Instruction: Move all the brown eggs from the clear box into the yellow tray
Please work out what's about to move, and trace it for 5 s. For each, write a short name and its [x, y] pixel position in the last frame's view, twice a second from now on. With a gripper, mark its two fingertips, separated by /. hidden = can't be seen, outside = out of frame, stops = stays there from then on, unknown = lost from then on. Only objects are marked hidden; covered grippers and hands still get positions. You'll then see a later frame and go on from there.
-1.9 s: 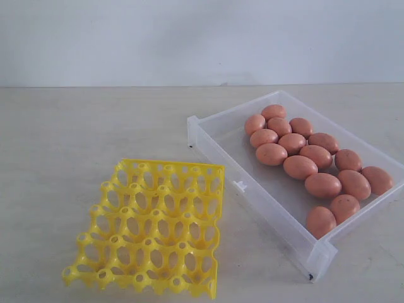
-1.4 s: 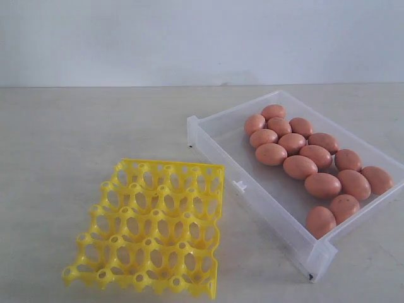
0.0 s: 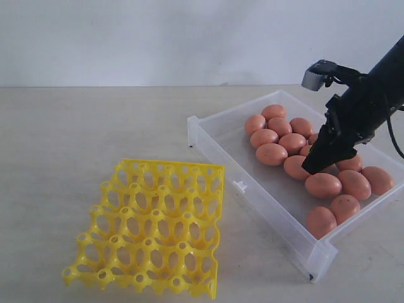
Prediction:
brown egg: [323, 186] [322, 185] [322, 184] [305, 177] [266, 144] [195, 65] [163, 128] hidden [101, 128] [106, 169] [112, 166]
brown egg: [271, 154] [271, 153] [270, 152] [258, 148] [244, 142] [244, 142] hidden hidden [244, 142] hidden hidden
brown egg: [300, 167] [295, 168] [289, 168] [274, 165] [255, 160] [249, 160] hidden [249, 160] stops
robot's right gripper: [307, 168]/[313, 155] [327, 185]/[321, 156] [317, 198]/[312, 170] [318, 195]/[317, 177] [249, 153]/[262, 145] [161, 90]/[179, 74] [156, 97]/[179, 84] [10, 65]/[43, 49] [87, 137]/[101, 130] [97, 187]/[111, 170] [100, 179]/[117, 163]

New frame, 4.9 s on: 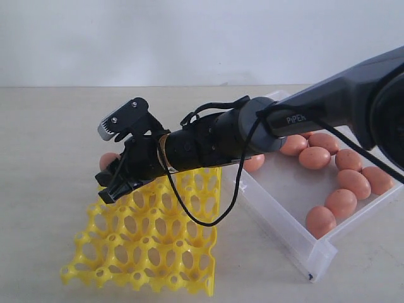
brown egg: [112, 166] hidden [117, 175] stops
brown egg: [314, 158] [314, 158] [314, 158] [314, 158] [314, 158] [315, 158] [315, 159] [316, 160] [281, 142] [182, 113] [107, 157]
robot's right gripper: [100, 179]/[116, 163] [98, 181]/[119, 161] [154, 89]/[183, 78] [301, 147]/[321, 118] [302, 150]/[316, 126] [298, 156]/[295, 130] [310, 160]/[305, 134] [316, 176]/[309, 152] [256, 149]/[269, 137] [165, 94]/[183, 94] [114, 170]/[119, 139]

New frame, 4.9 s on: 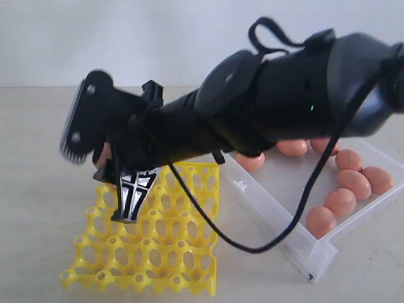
brown egg: [107, 157] hidden [152, 13] [142, 82] [131, 151] [140, 170] hidden [148, 175] stops
robot's right gripper: [101, 172]/[109, 142] [184, 97]/[202, 74] [128, 14]/[162, 12] [122, 115]/[142, 110] [110, 157]/[125, 151] [129, 177]/[143, 166] [129, 178]/[147, 164] [193, 95]/[218, 82] [280, 156]/[285, 128] [285, 150]/[292, 125] [290, 162]/[297, 138]

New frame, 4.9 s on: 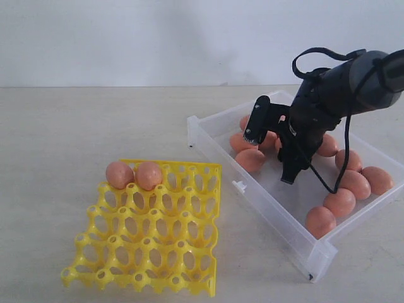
brown egg: [290, 145] [288, 145] [268, 106] [212, 129] [176, 153] [169, 163] [171, 163] [175, 169] [177, 174] stops
brown egg: [324, 144] [318, 149] [307, 146] hidden hidden hidden hidden hidden [307, 143] stops
robot's right gripper: [290, 161]/[298, 137] [288, 158]/[297, 140] [253, 117]/[275, 117] [193, 118]/[209, 116] [157, 161]/[172, 155] [169, 176]/[185, 164] [165, 174]/[181, 164] [163, 180]/[184, 165] [285, 121]/[318, 108] [308, 166]/[335, 148] [286, 137]/[299, 123]

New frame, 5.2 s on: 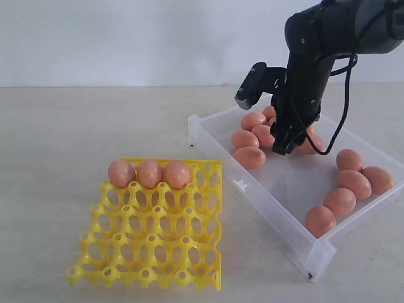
brown egg: [307, 143] [307, 143] [309, 143] [309, 143] [310, 148] [266, 118] [236, 134] [205, 150] [192, 123] [240, 56] [251, 9]
robot's right gripper: [285, 148]/[294, 127] [292, 144]/[297, 121] [304, 146]/[310, 124] [296, 149]/[305, 130] [301, 160]/[308, 144] [250, 120]/[269, 118] [299, 12]/[333, 15] [189, 162]/[211, 144] [167, 166]/[185, 149] [220, 59]/[242, 61] [249, 0]/outside

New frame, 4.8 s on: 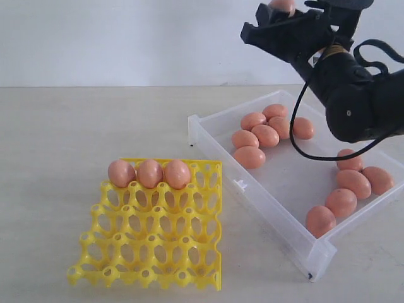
brown egg: [282, 8] [205, 11] [100, 60] [170, 60] [186, 134] [193, 157] [201, 162] [203, 169] [206, 175] stops
robot's right gripper: [260, 10]/[284, 13] [186, 8]/outside [71, 81]/[95, 68] [128, 48]/[143, 45] [179, 148]/[191, 139] [188, 171]/[202, 158] [188, 172]/[204, 157] [198, 145]/[210, 138] outside [341, 148]/[353, 138] [338, 171]/[354, 157]

